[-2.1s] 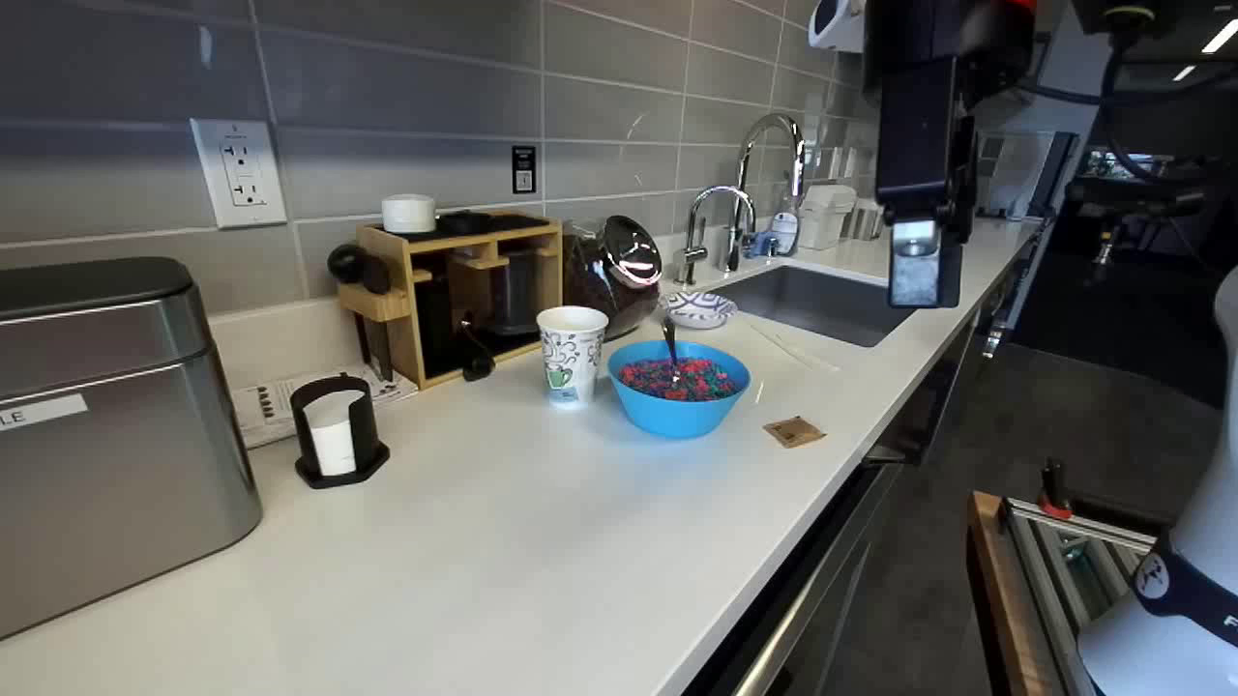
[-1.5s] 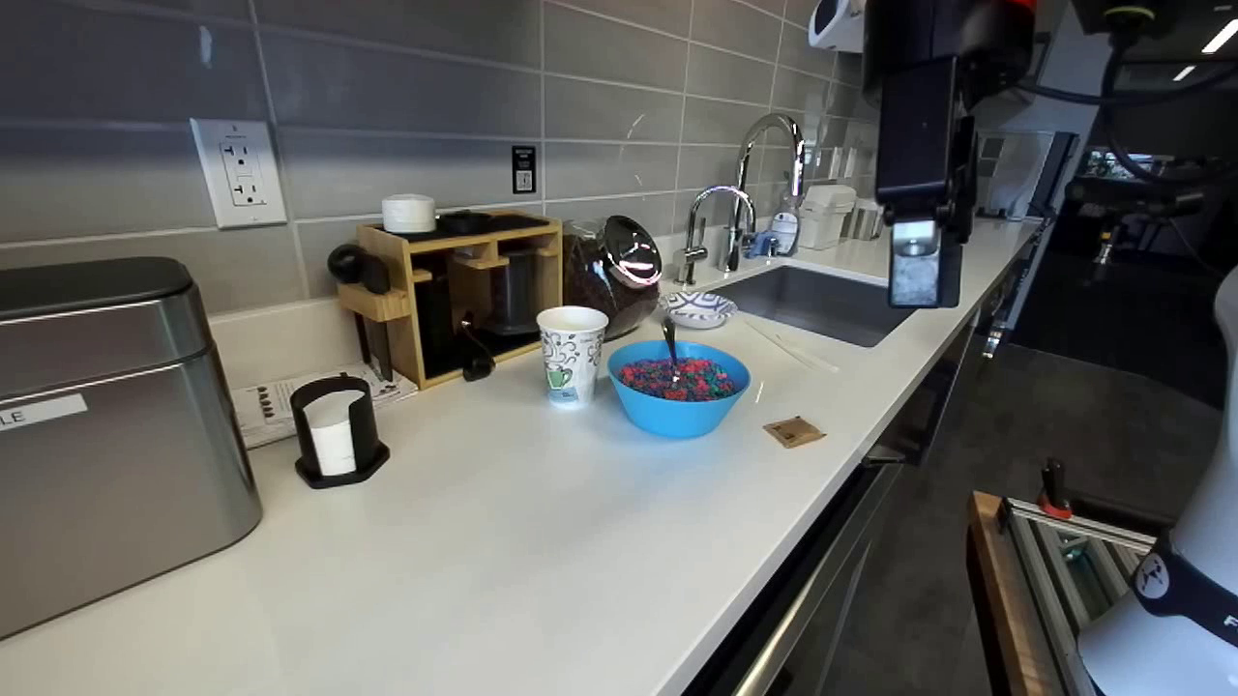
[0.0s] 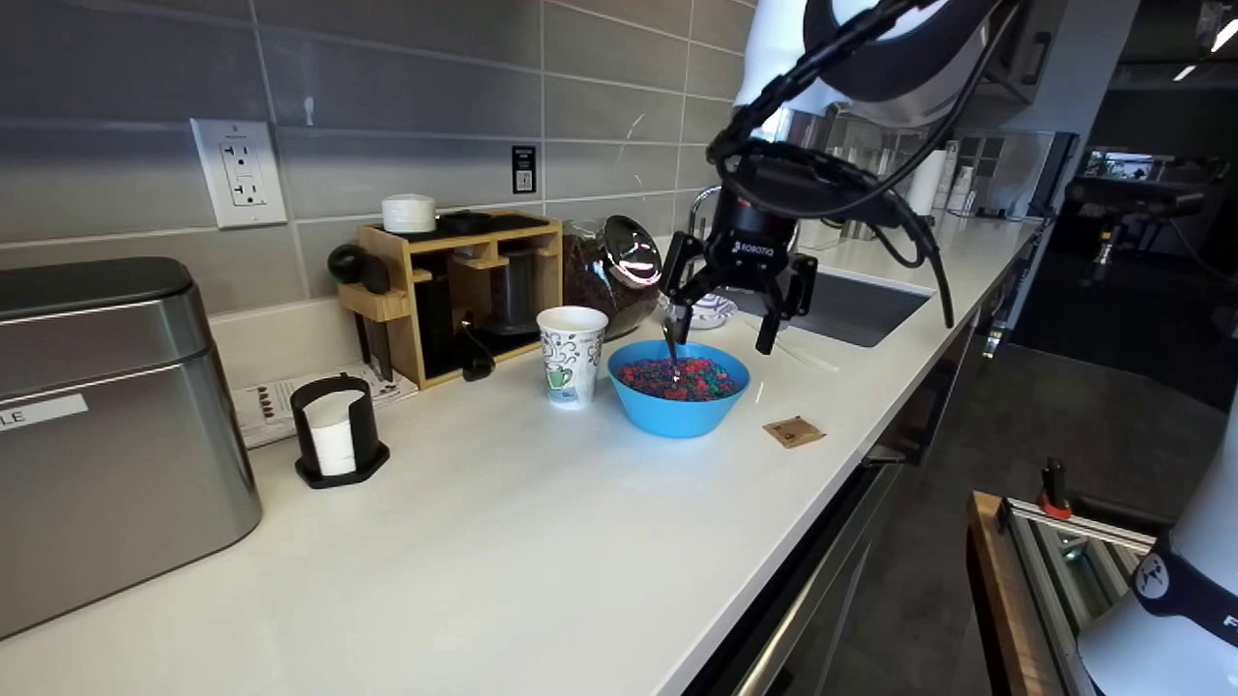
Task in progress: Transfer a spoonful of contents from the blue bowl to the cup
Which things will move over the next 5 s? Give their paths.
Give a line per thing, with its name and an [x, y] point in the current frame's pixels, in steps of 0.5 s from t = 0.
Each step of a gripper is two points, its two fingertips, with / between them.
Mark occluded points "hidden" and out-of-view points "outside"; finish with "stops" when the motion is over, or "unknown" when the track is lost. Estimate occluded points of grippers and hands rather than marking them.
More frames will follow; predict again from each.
metal spoon: [673, 356] [673, 356] [673, 356] [673, 356] [673, 356] [673, 356] [672, 359] [671, 360] [675, 359] [680, 358] [684, 328]
gripper: [760, 351]/[684, 344] [748, 362]/[677, 352] [715, 346]/[650, 331] [706, 364]/[653, 352] [683, 373]/[658, 367] [679, 377]/[657, 372] [670, 377]/[658, 374] [664, 375]/[660, 374] [664, 368]/[660, 367] [674, 358]/[670, 356] [689, 330]/[685, 329]

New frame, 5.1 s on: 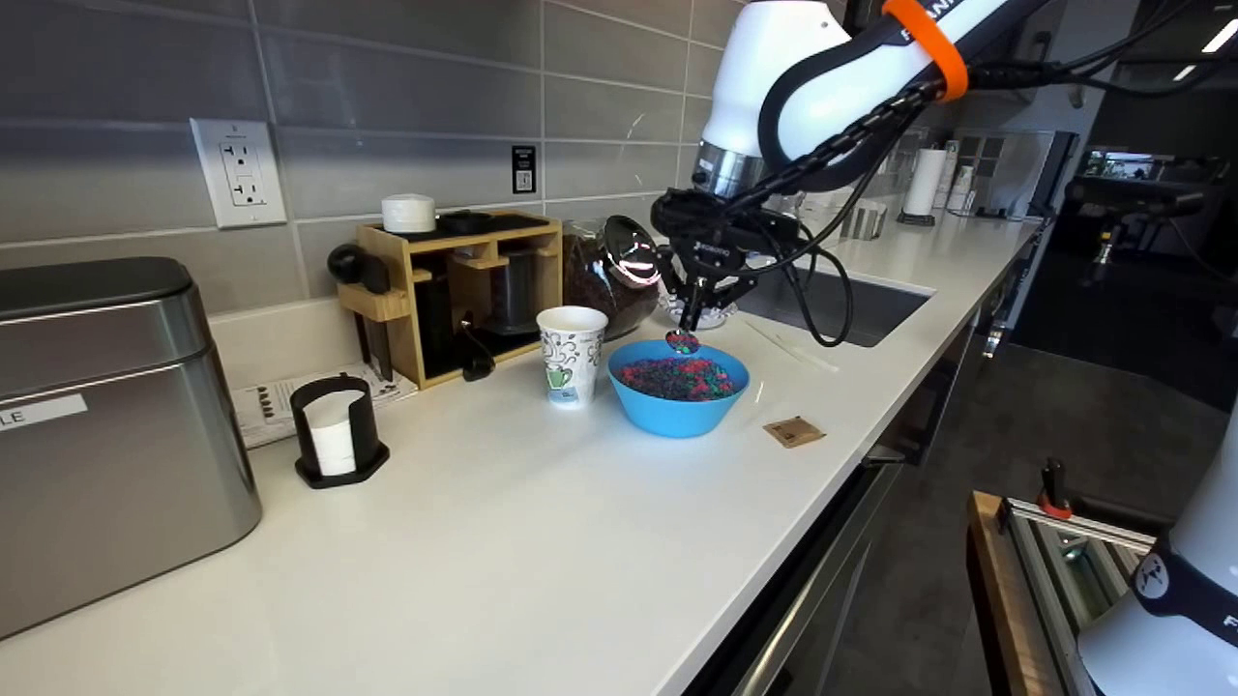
metal spoon: [685, 323] [663, 291] [624, 277] [600, 284] [583, 290] [575, 293] [571, 295] [573, 295] [574, 292] stops
gripper: [690, 327]/[686, 325] [679, 292]/[674, 290] [637, 275]/[633, 274] [619, 286]/[615, 284] [604, 293]/[601, 291] [596, 293]/[593, 291] [589, 297]/[586, 295] [594, 293]/[591, 291] [596, 292]/[593, 289] [592, 285]/[589, 282] [586, 275]/[584, 272]

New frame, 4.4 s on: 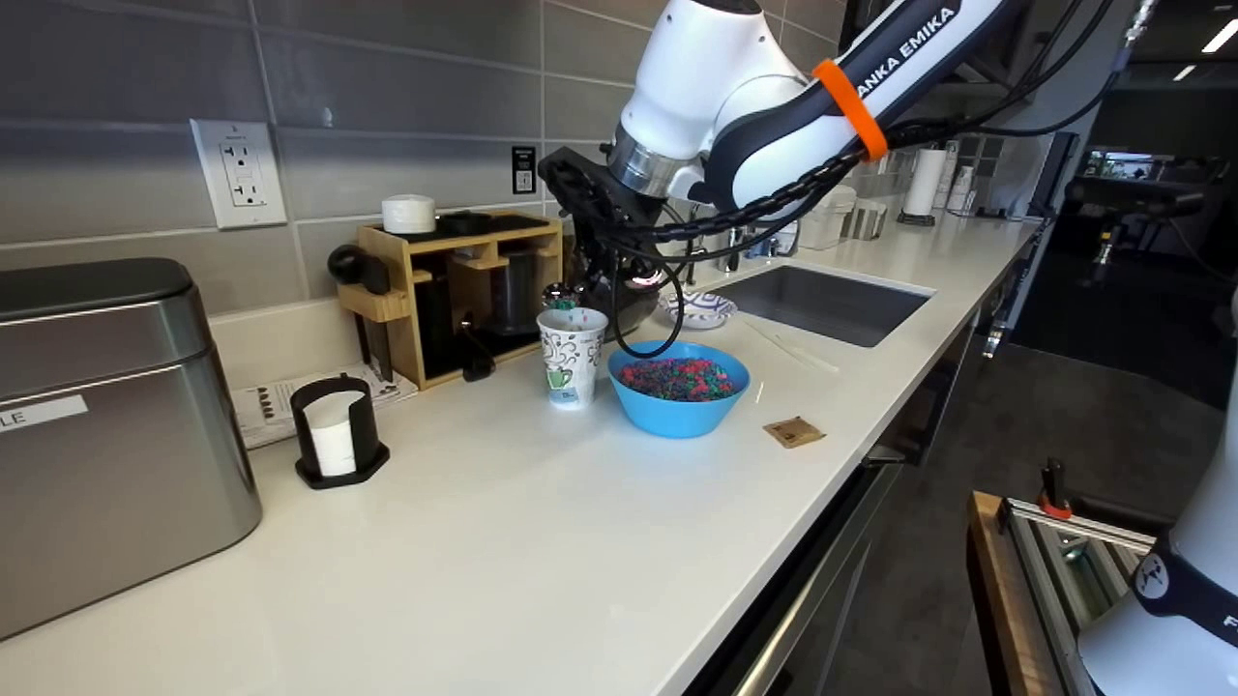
metal spoon: [573, 290] [570, 286] [567, 281] [565, 277] [567, 272] [570, 264] [582, 266] [626, 299] [659, 290] [681, 299] [696, 313]
gripper: [593, 287]/[589, 284] [587, 276]/[584, 273] [582, 275]/[579, 272] [579, 270]/[576, 267] [579, 265]/[577, 262] [579, 255]/[576, 252] [586, 261]/[584, 257] [631, 301]/[628, 297] [680, 278]/[677, 275] [721, 254]/[717, 252] [709, 289]/[705, 288]

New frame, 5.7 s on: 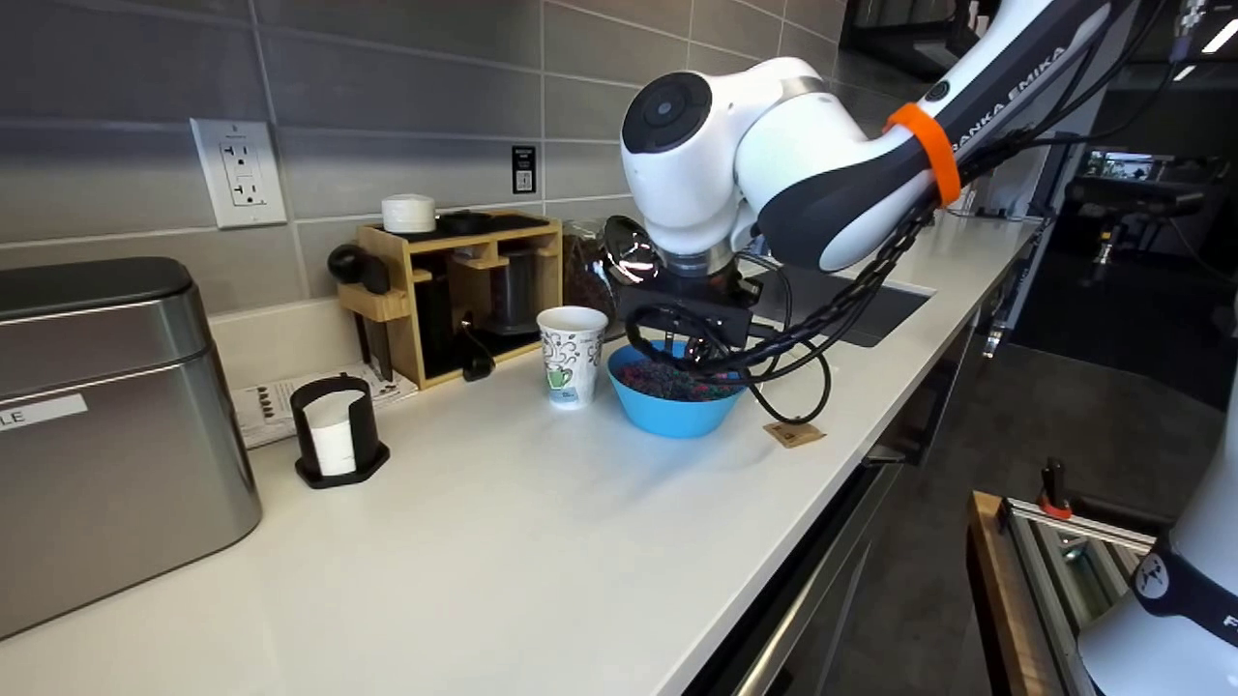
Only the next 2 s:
gripper: [714, 312]/[710, 311] [706, 325]/[702, 324] [689, 335]/[685, 335] [683, 349]/[679, 348] [683, 355]/[679, 355]

